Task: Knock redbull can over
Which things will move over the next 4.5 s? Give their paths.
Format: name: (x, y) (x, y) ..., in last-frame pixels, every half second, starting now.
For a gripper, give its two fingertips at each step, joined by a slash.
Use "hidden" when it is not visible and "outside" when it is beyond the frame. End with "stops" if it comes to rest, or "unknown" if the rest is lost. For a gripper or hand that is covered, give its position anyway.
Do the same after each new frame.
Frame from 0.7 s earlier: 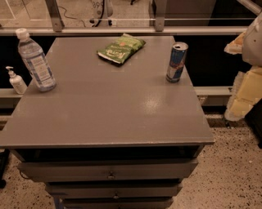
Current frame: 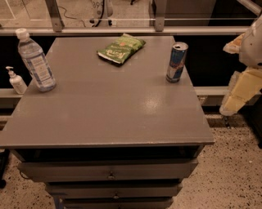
blue and silver Red Bull can: (177, 62) (177, 62) (177, 62) (177, 62) (177, 62) (173, 62) (157, 67) (146, 72) stops
robot gripper: (224, 112)/(225, 49) (212, 102)/(221, 50) (200, 93)/(217, 52) (187, 85)/(209, 54) (173, 83)/(192, 56) (160, 82)/(172, 53) (154, 82)/(162, 50) (154, 84)/(158, 48) (166, 87)/(167, 48) (176, 89)/(177, 48)

